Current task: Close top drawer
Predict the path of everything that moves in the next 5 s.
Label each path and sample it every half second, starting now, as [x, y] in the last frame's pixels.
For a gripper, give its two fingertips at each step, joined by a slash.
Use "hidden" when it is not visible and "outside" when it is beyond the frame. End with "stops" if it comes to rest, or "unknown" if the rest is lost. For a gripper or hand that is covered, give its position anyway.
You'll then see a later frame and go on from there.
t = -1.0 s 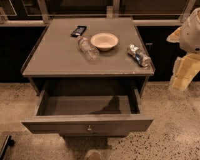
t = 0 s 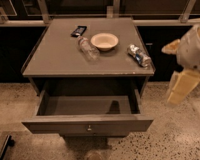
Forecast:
gray drawer with metal knob: [88, 107] [88, 107] [88, 107] [88, 107] [88, 107] [88, 107] [88, 107] [89, 105] [89, 101] [89, 98] [89, 96]
white gripper with yellow fingers: [162, 50]/[170, 105] [153, 76]/[154, 128] [141, 96]/[132, 138] [136, 107]/[131, 134] [131, 117]/[129, 130] [125, 125]/[124, 129] [116, 127]/[116, 130] [110, 127]/[109, 130] [109, 122]/[108, 124] [110, 119]/[109, 121] [111, 115]/[110, 118]

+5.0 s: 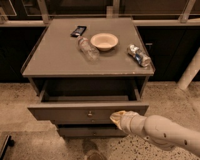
gray drawer with metal knob: [89, 96] [89, 95] [89, 93] [89, 90] [90, 88] [90, 86] stops
white gripper with yellow fingers: [111, 115]/[110, 118] [111, 114]/[110, 116] [113, 110]/[112, 113] [115, 105]/[113, 107] [116, 101]/[114, 103] [116, 97]/[114, 99] [115, 95]/[114, 97] [118, 95]/[116, 98] [126, 97]/[124, 99] [126, 96]/[121, 100] [130, 94]/[117, 104]

